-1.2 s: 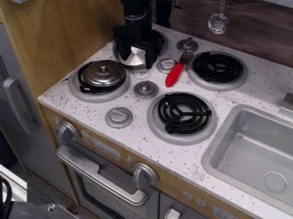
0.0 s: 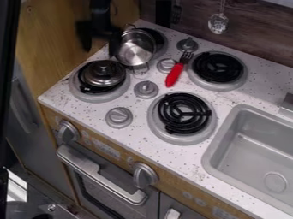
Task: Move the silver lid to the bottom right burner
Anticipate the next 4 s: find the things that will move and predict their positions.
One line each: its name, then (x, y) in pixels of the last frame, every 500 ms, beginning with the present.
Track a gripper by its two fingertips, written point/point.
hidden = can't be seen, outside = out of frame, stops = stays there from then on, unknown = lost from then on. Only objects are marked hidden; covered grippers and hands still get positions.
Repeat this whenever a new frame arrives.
silver lid: (104, 73) (103, 77) (101, 78) (96, 79) (119, 93) (150, 109) (169, 118) (173, 114) (177, 111)
black robot gripper: (87, 52)/(112, 56) (83, 65)/(108, 70) (83, 69)/(107, 74) (88, 74)/(101, 76) (115, 89)/(124, 91) (146, 105)/(155, 108) (165, 112)/(176, 116) (167, 104)/(183, 109) (169, 95)/(191, 103)

